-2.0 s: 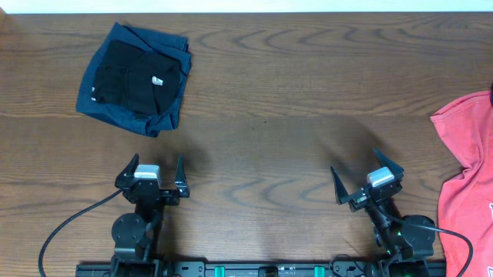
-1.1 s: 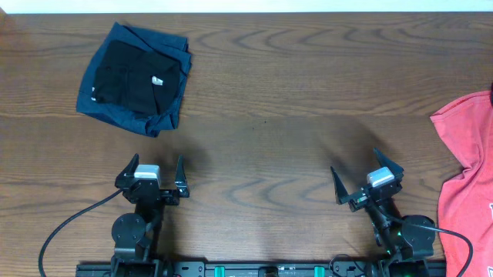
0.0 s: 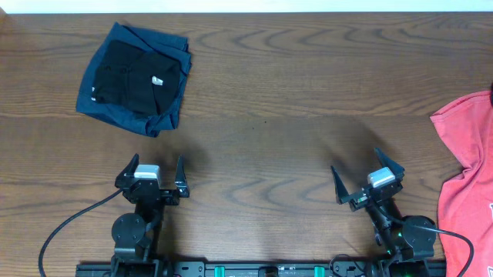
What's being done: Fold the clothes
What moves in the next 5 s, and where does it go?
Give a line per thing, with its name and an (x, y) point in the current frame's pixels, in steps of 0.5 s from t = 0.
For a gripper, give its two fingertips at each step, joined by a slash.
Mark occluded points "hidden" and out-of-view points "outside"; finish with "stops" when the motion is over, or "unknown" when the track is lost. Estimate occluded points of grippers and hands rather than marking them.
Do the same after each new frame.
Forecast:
black printed cycling jersey: hidden hidden hidden hidden hidden hidden hidden hidden (482, 112) (400, 112) (356, 123)
robot's left gripper: (139, 155)/(179, 155) (160, 159)/(193, 160) (144, 146)/(184, 137) (147, 131)/(187, 121) (147, 133)/(188, 123) (147, 136)/(188, 125) (147, 139)/(187, 129) (147, 141)/(187, 131) (146, 148)/(187, 138) (137, 157)/(180, 148) (140, 155)/(183, 147)
robot's right gripper: (332, 166)/(371, 149) (327, 169)/(363, 150) (335, 133)/(373, 123) (346, 85)/(383, 89) (478, 72)/outside outside outside outside outside (335, 53)/(335, 53) (280, 74)/(308, 69)

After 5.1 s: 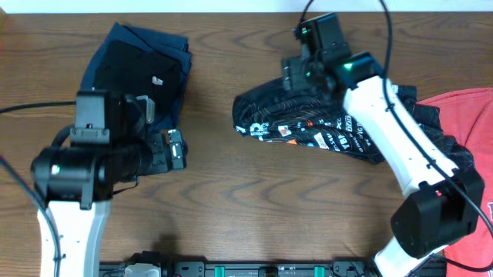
black printed cycling jersey: (351, 125) (351, 124) (351, 124) (351, 124) (351, 124) (351, 122) (351, 116) (353, 110) (362, 107) (372, 114) (377, 123)
robot's left gripper: (142, 155)/(184, 146) (169, 148)/(209, 143) (172, 149)/(212, 144) (171, 150)/(211, 146) (171, 150)/(211, 146) (171, 150)/(211, 146) (171, 150)/(211, 146) (171, 152)/(211, 148) (172, 148)/(212, 146) stops
robot's right gripper: (287, 70)/(316, 66) (306, 58)/(328, 59) (308, 74)/(310, 74) (316, 35)/(317, 35) (299, 70)/(321, 71) (309, 71)/(309, 71) outside (280, 12)/(280, 12) outside (453, 28)/(453, 28) (409, 38)/(409, 38)

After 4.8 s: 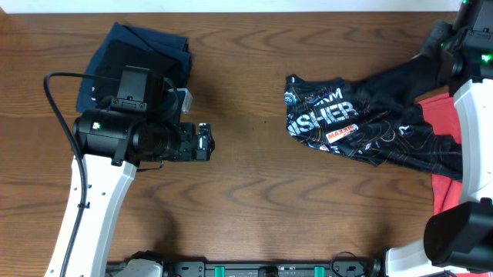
black printed cycling jersey: (379, 122) (376, 125) (376, 125) (361, 110) (294, 106) (290, 107) (290, 107) (290, 106) (298, 103) (306, 105) (313, 121)
robot's left gripper: (172, 146)/(212, 144) (172, 146)/(212, 144) (172, 147)/(212, 145) (172, 147)/(212, 145) (172, 144)/(212, 142) (173, 138)/(213, 136) (174, 132)/(214, 131) (177, 129)/(216, 127) (192, 119)/(228, 118) (209, 117)/(245, 123) (241, 118)/(273, 137)
robot's right gripper: (438, 37)/(439, 38) (341, 50)/(355, 51) (281, 91)/(301, 87) (288, 68)/(288, 68) (309, 20)/(309, 20) (290, 53)/(309, 46) (269, 109)/(283, 106) (279, 105)/(279, 105) (303, 52)/(303, 52) (306, 37)/(306, 37) (330, 26)/(330, 26)

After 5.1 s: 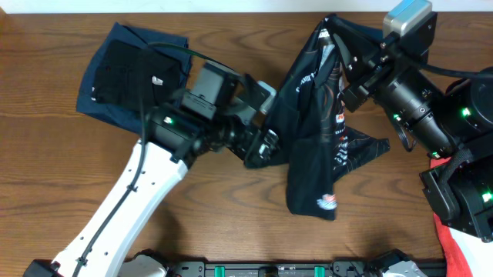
black printed cycling jersey: (314, 125) (317, 119) (303, 128) (293, 144) (290, 148) (292, 146) (306, 136) (352, 124) (394, 124) (392, 126) (383, 131)
robot's left gripper: (250, 124)/(282, 146) (264, 137)/(265, 137) (200, 107)/(201, 107) (183, 116)/(202, 122) (219, 121)/(241, 131) (230, 134)/(249, 141) (241, 144)/(256, 150) (245, 152)/(246, 152) (261, 126)/(282, 139) (317, 140)/(334, 160) (334, 150)/(338, 155)
robot's right gripper: (330, 25)/(330, 25) (330, 30)/(330, 30) (334, 60)/(343, 56) (323, 109)/(343, 105) (323, 145)/(347, 146) (325, 155)/(325, 155) (372, 99)/(372, 99) (465, 44)/(465, 44) (455, 46)/(455, 46) stops

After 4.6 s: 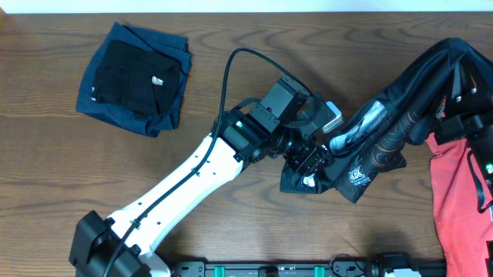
black printed cycling jersey: (391, 127) (381, 133) (365, 138) (335, 123) (334, 135) (362, 177) (402, 133) (389, 104) (399, 115) (404, 118) (398, 109)
robot's left gripper: (316, 141)/(333, 161) (336, 153)/(337, 154) (273, 129)/(274, 129) (237, 106)/(238, 107) (111, 67)/(113, 68) (89, 85)/(91, 86) (216, 46)/(246, 68) (246, 90)/(274, 119) (291, 99)/(318, 130) (291, 112)/(316, 145) (256, 129)/(285, 156)
robot's right gripper: (453, 47)/(453, 47) (451, 48)/(451, 48) (437, 91)/(437, 91) (422, 86)/(422, 86) outside outside outside outside outside stops

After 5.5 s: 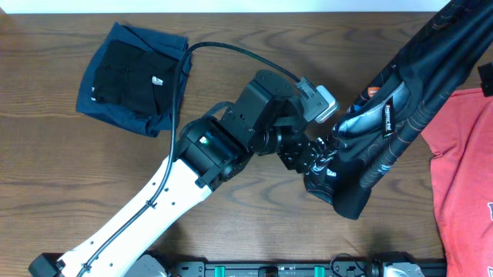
black printed cycling jersey: (397, 109) (397, 109) (395, 109) (393, 109) (384, 112) (363, 119) (344, 123) (327, 123) (297, 154) (404, 196) (376, 158)
robot's left gripper: (315, 121)/(337, 147) (331, 141)/(349, 171) (342, 126)/(355, 145) (336, 129)/(347, 145) (340, 132)/(348, 144) (296, 127)/(297, 128) (247, 126)/(248, 127) (213, 108)/(215, 109) (121, 95)/(123, 96) (220, 20)/(221, 21) (226, 41)/(250, 52)
robot's right gripper: outside outside outside outside outside outside (473, 67)/(473, 67) outside outside outside (411, 11)/(411, 11)

